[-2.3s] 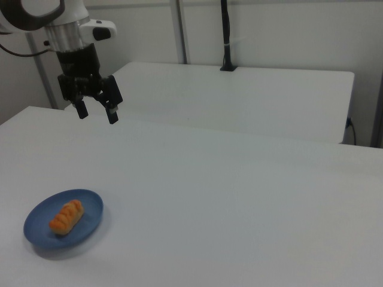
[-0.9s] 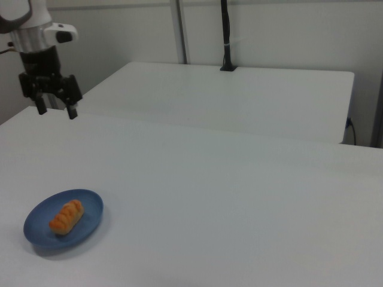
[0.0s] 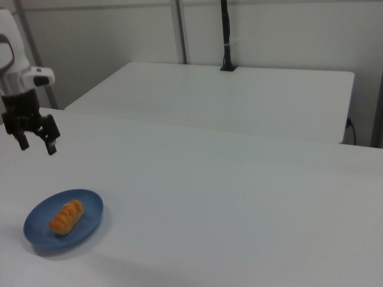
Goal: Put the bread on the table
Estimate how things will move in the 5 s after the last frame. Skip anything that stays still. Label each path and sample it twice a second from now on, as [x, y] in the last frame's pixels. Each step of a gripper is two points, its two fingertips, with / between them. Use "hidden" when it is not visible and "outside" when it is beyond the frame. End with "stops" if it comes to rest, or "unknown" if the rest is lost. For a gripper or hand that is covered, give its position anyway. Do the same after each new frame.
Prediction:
golden bread roll: [66, 217] [66, 217] [66, 217] [66, 217] [66, 217] [66, 217] [66, 212] [66, 208] [66, 186] [74, 166] [136, 161]
gripper: [55, 152]/[30, 148] [55, 188]/[33, 182] [69, 206]/[48, 200] [77, 213]/[55, 208] [79, 221]/[57, 216] [77, 223]/[60, 220] [71, 223]/[67, 222] [70, 215]/[66, 214] [61, 188]/[57, 188] [77, 171]/[73, 171] [138, 167]/[133, 166]

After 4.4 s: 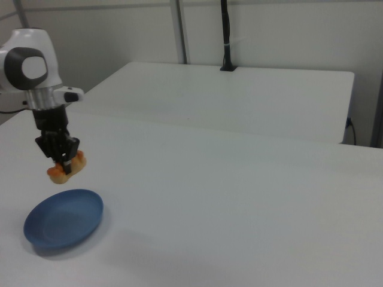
golden bread roll: [66, 167] [128, 162] [168, 164] [200, 170] [232, 176] [244, 178] [246, 179] [245, 180] stops
gripper: [72, 172]/[68, 172] [129, 167]/[124, 166] [193, 167]/[188, 166] [233, 171]/[228, 170] [246, 182]/[241, 182] [250, 185]/[245, 185] [252, 184]/[246, 184] [257, 186]/[239, 184] [261, 185]/[234, 183] [261, 170]/[234, 169] [219, 145]/[194, 142]

